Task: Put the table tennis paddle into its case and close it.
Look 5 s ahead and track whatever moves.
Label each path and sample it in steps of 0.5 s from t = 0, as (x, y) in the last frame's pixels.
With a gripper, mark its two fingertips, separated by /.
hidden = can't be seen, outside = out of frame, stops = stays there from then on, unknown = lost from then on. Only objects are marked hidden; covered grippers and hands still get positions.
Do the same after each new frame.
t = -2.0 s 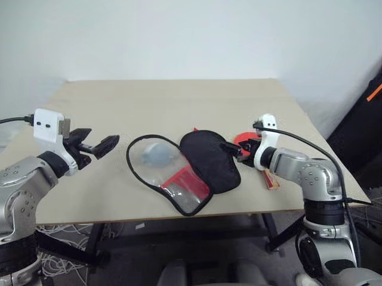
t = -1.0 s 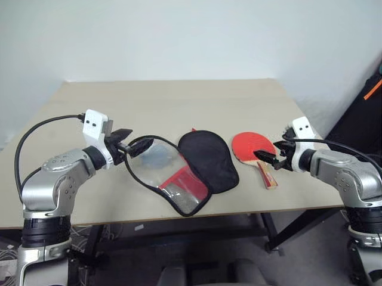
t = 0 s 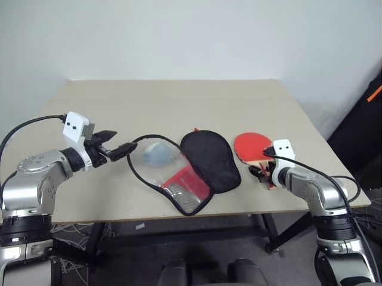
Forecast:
red table tennis paddle: (257, 155) (257, 155) (257, 154) (230, 128) (209, 153) (207, 153) stops
red and black paddle case: (184, 168) (184, 168) (184, 168) (184, 168) (184, 168) (184, 168) (184, 168) (185, 168) (186, 167) (187, 166) (196, 163)
left gripper: (137, 144)/(117, 132) (135, 142)/(115, 131) (135, 144)/(115, 133) (135, 144)/(114, 133) (135, 144)/(114, 133) (135, 145)/(114, 134) (135, 146)/(114, 135) (136, 147)/(118, 138) (136, 150)/(126, 146) (142, 154)/(137, 153) (161, 156)/(157, 155)
right gripper: (249, 168)/(269, 163) (251, 171)/(270, 166) (258, 168)/(267, 166) (231, 148)/(241, 145) (215, 169)/(223, 165) (212, 169)/(222, 164) (210, 169)/(222, 163) (215, 163)/(230, 155) (230, 149)/(246, 139) (242, 138)/(259, 126) (242, 136)/(260, 125)

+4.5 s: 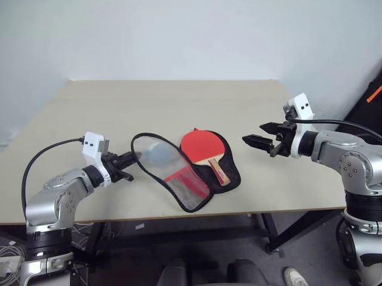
red table tennis paddle: (205, 153) (205, 153) (205, 153) (205, 153) (205, 153) (205, 153) (206, 153) (206, 153) (207, 153) (208, 158) (209, 169)
red and black paddle case: (187, 166) (196, 163) (206, 160) (211, 159) (211, 159) (211, 159) (212, 159) (212, 159) (213, 159) (213, 164) (214, 175)
left gripper: (142, 154)/(137, 153) (161, 156)/(157, 155) (179, 158)/(176, 156) (194, 166)/(191, 165) (206, 174)/(202, 172) (215, 180)/(212, 178) (217, 175)/(210, 180) (221, 171)/(210, 181) (221, 173)/(212, 182) (215, 186)/(212, 189) (215, 203)/(212, 204)
right gripper: (242, 138)/(259, 126) (242, 136)/(260, 125) (243, 134)/(262, 124) (243, 133)/(261, 125) (243, 135)/(262, 127) (244, 136)/(263, 128) (241, 138)/(261, 130) (239, 139)/(259, 131) (237, 138)/(257, 131) (236, 138)/(256, 131) (234, 139)/(254, 132)

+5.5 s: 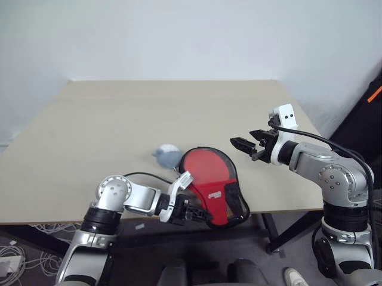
red and black paddle case: (213, 187) (207, 189) stops
left gripper: (213, 216)/(209, 219) (199, 224)/(197, 226) (197, 228)/(194, 229) (199, 229)/(195, 227) (174, 180)/(162, 167) (158, 139)/(141, 133) (158, 154)/(142, 147) (165, 166)/(150, 155) (170, 160)/(155, 153) (172, 158)/(160, 153) (170, 156)/(161, 153)
right gripper: (230, 139)/(249, 132) (230, 139)/(249, 132) (229, 140)/(248, 132) (228, 140)/(247, 133) (224, 142)/(242, 135) (222, 144)/(232, 142) (220, 146)/(230, 143) (219, 148)/(230, 144) (218, 147)/(230, 144) stops

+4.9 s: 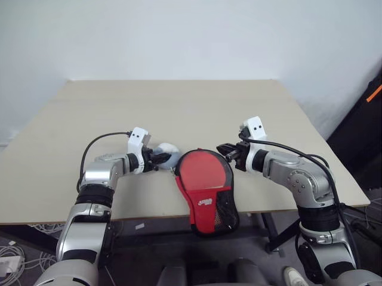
red table tennis paddle: (204, 185) (204, 185) (196, 185) (194, 185) (195, 184) (195, 184) (194, 183) stops
red and black paddle case: (206, 191) (205, 191) (197, 191) (195, 191) (196, 191) (196, 190) (195, 189) stops
blue and white plush zipper charm: (166, 156) (163, 157) (147, 163) (144, 163) (154, 153) (161, 149) (158, 148) (161, 145) (166, 142) (174, 135) (187, 130)
left gripper: (171, 155)/(162, 153) (167, 156)/(160, 153) (151, 162)/(143, 160) (148, 162)/(141, 159) (158, 152)/(151, 150) (166, 147)/(158, 145) (163, 146)/(155, 143) (166, 143)/(158, 141) (171, 141)/(162, 137) (179, 134)/(171, 130) (191, 132)/(184, 126)
right gripper: (216, 147)/(227, 144) (215, 151)/(226, 148) (213, 154)/(223, 151) (203, 155)/(213, 152) (189, 160)/(197, 157) (183, 168)/(190, 164) stops

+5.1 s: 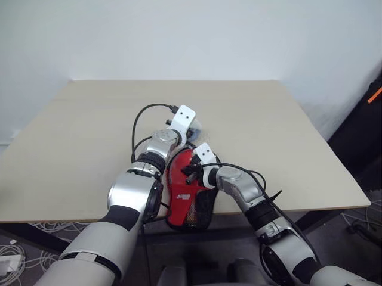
blue and white plush zipper charm: (189, 129) (209, 138) (205, 145) (201, 153) (187, 153) (192, 155) (192, 155) (192, 155) (193, 153) (193, 150) (195, 148)
left gripper: (193, 132)/(186, 126) (211, 142)/(207, 134) (203, 151)/(204, 142) (195, 160)/(201, 151) (189, 160)/(190, 139) (176, 142)/(174, 126) (174, 165)/(172, 161) (174, 168)/(171, 165) (175, 166)/(172, 163) (176, 167)/(173, 165) (180, 168)/(177, 166)
right gripper: (181, 170)/(189, 166) (181, 170)/(189, 166) (180, 172)/(187, 167) (180, 172)/(187, 167) (179, 172)/(186, 168) (186, 177)/(196, 170) (202, 169)/(214, 156) (190, 159)/(206, 145) (188, 163)/(200, 149) (191, 159)/(199, 148) (196, 154)/(201, 145)

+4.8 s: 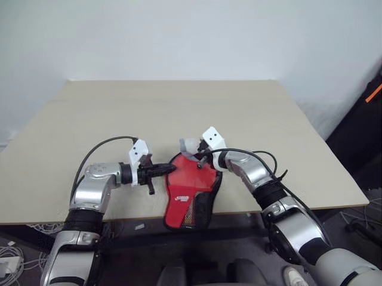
red table tennis paddle: (191, 182) (191, 182) (191, 182) (192, 182) (193, 183) (194, 183) (196, 183) (198, 184) stops
red and black paddle case: (192, 189) (192, 190) (192, 190) (192, 190) (194, 191) (195, 191) (197, 191) (198, 191) stops
blue and white plush zipper charm: (192, 150) (199, 145) (205, 141) (214, 138) (236, 147) (245, 166) (252, 188) (248, 193) (242, 193) (240, 205) (239, 216)
left gripper: (177, 168)/(174, 166) (185, 168)/(182, 166) (194, 169)/(191, 166) (202, 169)/(199, 167) (203, 170)/(200, 168) (204, 171)/(201, 168) (205, 171)/(202, 169) (205, 171)/(202, 169) stops
right gripper: (193, 155)/(199, 147) (200, 151)/(205, 143) (206, 147)/(211, 139) (214, 144)/(218, 135) (237, 152)/(242, 144) (247, 173)/(252, 164) (255, 197)/(259, 187) (253, 203)/(257, 192) (248, 201)/(251, 191) (248, 214)/(251, 203) (247, 228)/(250, 215)

